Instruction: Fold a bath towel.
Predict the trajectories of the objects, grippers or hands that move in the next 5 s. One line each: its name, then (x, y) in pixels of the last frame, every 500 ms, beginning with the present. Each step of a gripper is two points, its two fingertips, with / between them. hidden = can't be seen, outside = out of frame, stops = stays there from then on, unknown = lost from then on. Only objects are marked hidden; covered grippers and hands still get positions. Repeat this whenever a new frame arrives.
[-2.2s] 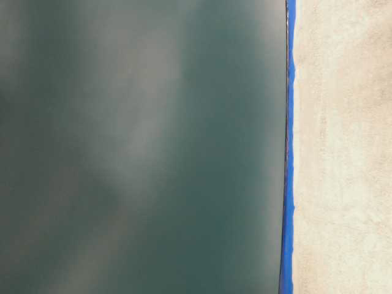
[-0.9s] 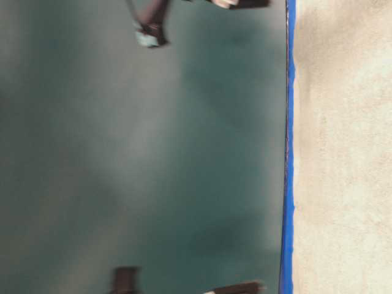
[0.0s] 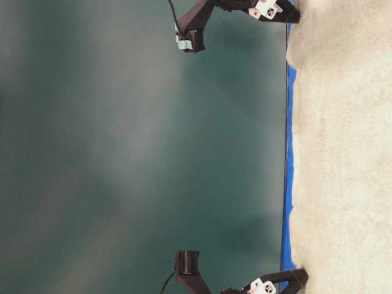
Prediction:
cream bath towel: (342, 147) (321, 150) (309, 147) (341, 140) (379, 132) (388, 135) (388, 135) (388, 135) (388, 135) (379, 136) (334, 141)
right gripper: (299, 20)/(299, 16) (261, 5)/(261, 2) (217, 2)/(217, 0) outside outside outside outside outside outside outside outside
left gripper: (306, 273)/(307, 277) (249, 281)/(249, 285) (208, 284)/(207, 288) outside outside outside outside outside outside outside outside

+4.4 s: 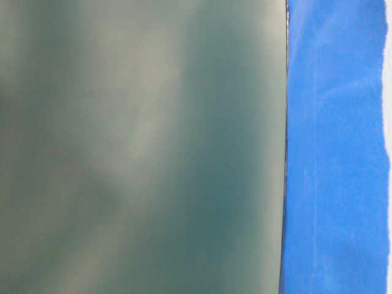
cream bath towel: (388, 135) (344, 140) (300, 145) (261, 148) (228, 154) (202, 151) (259, 136) (339, 121) (346, 113) (349, 110) (349, 110)
right gripper: outside outside outside outside outside outside outside (243, 53)/(243, 50) (267, 84)/(267, 81) (258, 45)/(257, 41) outside

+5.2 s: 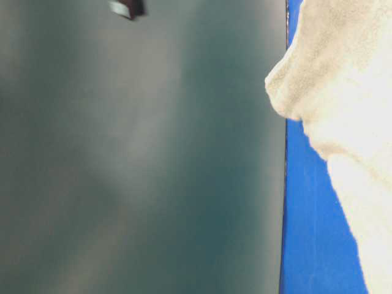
cream bath towel: (349, 110) (349, 110) (348, 108) (346, 106) (348, 118) (353, 140) (354, 147) stops
right gripper: outside (311, 0)/(309, 0) outside outside outside (376, 89)/(377, 82) (365, 103)/(363, 92) (300, 63)/(296, 47) (249, 32)/(243, 12) outside outside

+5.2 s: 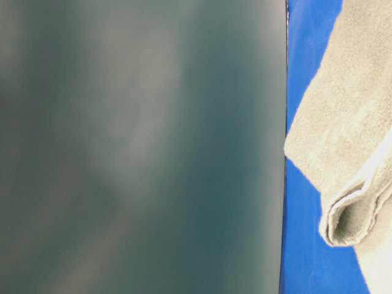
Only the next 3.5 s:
cream bath towel: (354, 147) (354, 147) (337, 155) (338, 144) (341, 138) stops
left gripper: outside outside (287, 86)/(292, 94) (305, 49)/(313, 59) (293, 13)/(309, 17) (221, 23)/(227, 15) outside outside

